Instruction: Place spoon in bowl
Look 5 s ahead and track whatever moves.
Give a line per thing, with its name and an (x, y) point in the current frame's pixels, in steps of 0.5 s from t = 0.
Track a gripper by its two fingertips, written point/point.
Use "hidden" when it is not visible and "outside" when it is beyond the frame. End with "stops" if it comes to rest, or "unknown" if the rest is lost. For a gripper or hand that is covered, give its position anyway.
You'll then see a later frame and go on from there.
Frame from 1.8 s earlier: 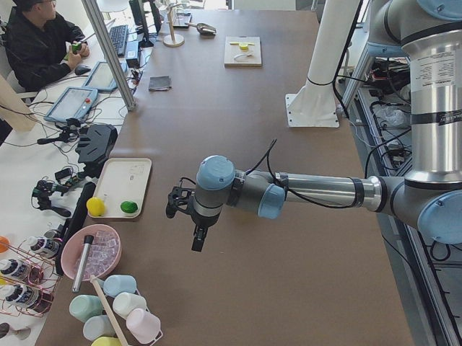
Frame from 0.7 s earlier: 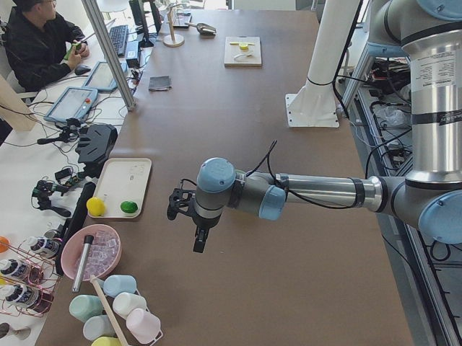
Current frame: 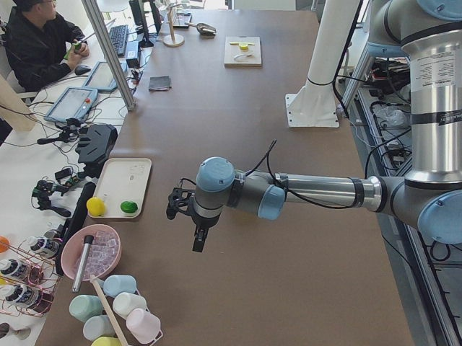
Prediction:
robot's left gripper: (197, 247)/(203, 222) (197, 247)/(203, 222) (197, 247)/(203, 222) (196, 246)/(203, 221) (196, 245)/(202, 220) (192, 239)/(200, 215) (188, 222)/(198, 200) (190, 199)/(197, 179) (204, 199)/(210, 180) (217, 201)/(223, 182) (226, 204)/(232, 185)
robot's right gripper: (227, 8)/(229, 2) (227, 8)/(228, 3) (227, 8)/(229, 3) (227, 9)/(228, 3) (227, 9)/(228, 3) (224, 8)/(226, 2) (219, 10)/(220, 5) (219, 14)/(218, 10) (218, 17)/(219, 12) (219, 20)/(220, 15) (219, 22)/(221, 18)

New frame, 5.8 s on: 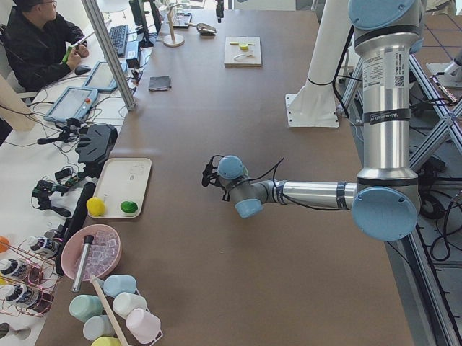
robot's left gripper: (229, 191)/(229, 191) (216, 165)/(216, 164) (204, 131)/(204, 130) (211, 115)/(211, 114) (219, 112)/(219, 111) (222, 113)/(222, 112) (224, 114)/(225, 111) (223, 117)/(225, 103) (218, 117)/(223, 105) stops
robot's right gripper: (220, 25)/(222, 20) (222, 29)/(223, 24) (226, 38)/(225, 33) (230, 47)/(227, 41) (234, 51)/(230, 46) (235, 54)/(232, 48) (235, 55)/(232, 49) (237, 55)/(234, 49) (239, 58)/(235, 51) (241, 59)/(237, 52) (242, 60)/(238, 54)

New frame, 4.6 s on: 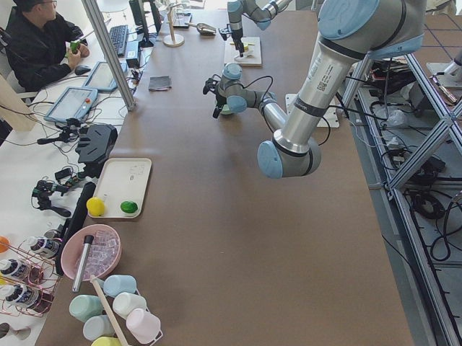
white spoon: (243, 55) (243, 55) (243, 55) (241, 54) (238, 51) (231, 53) (224, 58) (219, 71) (216, 80) (214, 87) (214, 94)
robot's left gripper: (215, 118)/(221, 106) (214, 118)/(220, 105) (212, 118)/(218, 106) (210, 119)/(216, 107) (205, 122)/(211, 109) (199, 130)/(206, 116) (187, 138)/(197, 125) (184, 156)/(196, 142) (180, 163)/(192, 149) (180, 165)/(192, 151) (179, 168)/(191, 154)
robot's right gripper: (241, 59)/(237, 52) (242, 60)/(238, 54) (241, 60)/(239, 56) (240, 59)/(239, 58) (235, 54)/(234, 53) (227, 55)/(226, 54) (221, 59)/(221, 58) (217, 75)/(217, 74) (206, 83)/(207, 82) (205, 93)/(205, 92) (208, 98)/(208, 97)

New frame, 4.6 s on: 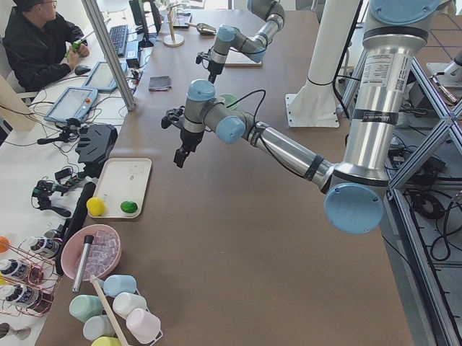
white spoon: (214, 89) (214, 96) (217, 101) (219, 104) stops
robot's left gripper: (180, 166)/(192, 152) (179, 169)/(191, 155) (176, 172)/(188, 158) (176, 171)/(188, 157) (170, 182)/(184, 166) (169, 195)/(184, 178) (174, 211)/(187, 192) (184, 224)/(193, 201) (186, 228)/(195, 205) stops
robot's right gripper: (205, 95)/(206, 94) (209, 99)/(209, 97) (211, 100)/(212, 98) (213, 87)/(215, 81) (211, 53)/(213, 46) (206, 32)/(209, 25) (211, 18)/(211, 12) (219, 12)/(220, 6) (223, 8)/(224, 2) stops

